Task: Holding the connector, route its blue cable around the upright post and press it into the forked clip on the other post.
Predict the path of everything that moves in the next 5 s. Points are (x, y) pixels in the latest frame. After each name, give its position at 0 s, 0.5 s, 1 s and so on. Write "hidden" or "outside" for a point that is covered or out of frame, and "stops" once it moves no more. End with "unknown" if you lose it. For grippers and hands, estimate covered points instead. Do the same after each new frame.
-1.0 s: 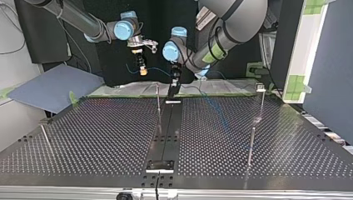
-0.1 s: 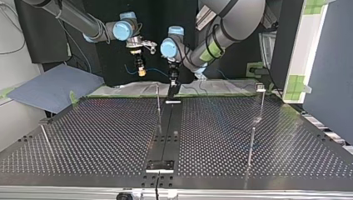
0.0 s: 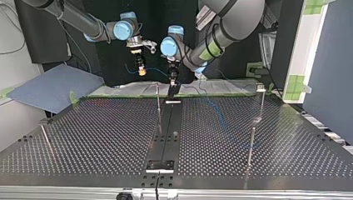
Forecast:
blue cable with connector: (207, 98) (205, 98) (204, 99) (203, 99) (201, 101) (201, 102) (201, 103) (201, 103) (200, 103) (201, 102) (202, 99)
robot's left gripper: (172, 83) (172, 84) (169, 85) (167, 86) (169, 88) (172, 91) (174, 89) (172, 90) (174, 96) (174, 94) (168, 90)
robot's right gripper: (143, 71) (142, 74) (140, 79) (135, 82) (132, 84) (128, 87) (124, 87) (122, 88) (119, 90) stops

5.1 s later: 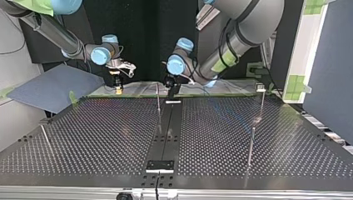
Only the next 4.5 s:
robot's left gripper: (166, 89) (162, 82) (158, 78) (154, 74) (146, 57) (151, 46) (159, 45) (171, 50) (186, 53) (196, 44)
robot's right gripper: (119, 90) (120, 90) (120, 89) (120, 89) (120, 89) (121, 89) (121, 89) (121, 89) (120, 90) (106, 94)

